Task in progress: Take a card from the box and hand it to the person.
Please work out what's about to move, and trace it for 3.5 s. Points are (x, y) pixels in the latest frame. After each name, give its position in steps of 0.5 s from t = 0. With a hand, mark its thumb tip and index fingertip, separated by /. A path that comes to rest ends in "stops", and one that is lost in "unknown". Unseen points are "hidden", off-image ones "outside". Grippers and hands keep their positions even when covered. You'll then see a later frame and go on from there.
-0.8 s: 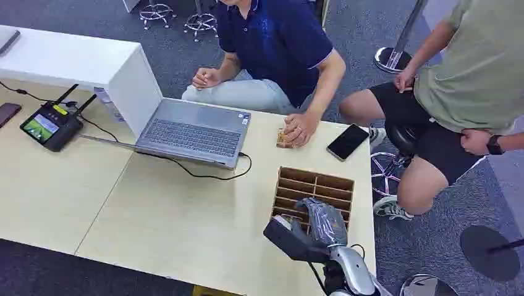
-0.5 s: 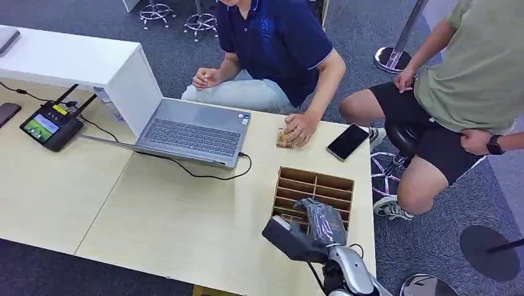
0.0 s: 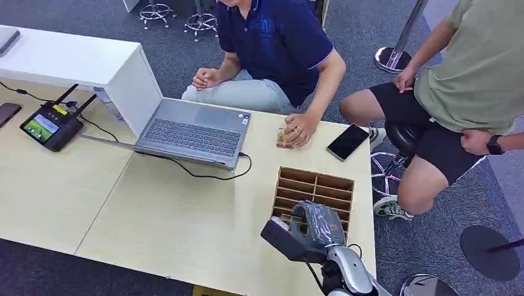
small yellow card: (290, 222) (290, 222) (290, 222) (290, 223) (291, 225) (291, 226) (291, 208) (298, 165)
gray robot hand: (293, 224)/(292, 212) (292, 225)/(289, 214) (290, 227)/(287, 213) (290, 228)/(287, 214) (291, 228)/(288, 216) (291, 227)/(289, 218) (293, 209)/(292, 200) (299, 165)/(297, 154)
blue-shirted person's right hand (as seen in image): (286, 121)/(283, 132) (286, 121)/(283, 132) (286, 121)/(284, 132) (286, 121)/(284, 132) (286, 121)/(285, 132) (286, 120)/(286, 132) (283, 125)/(291, 135) (280, 130)/(295, 137)

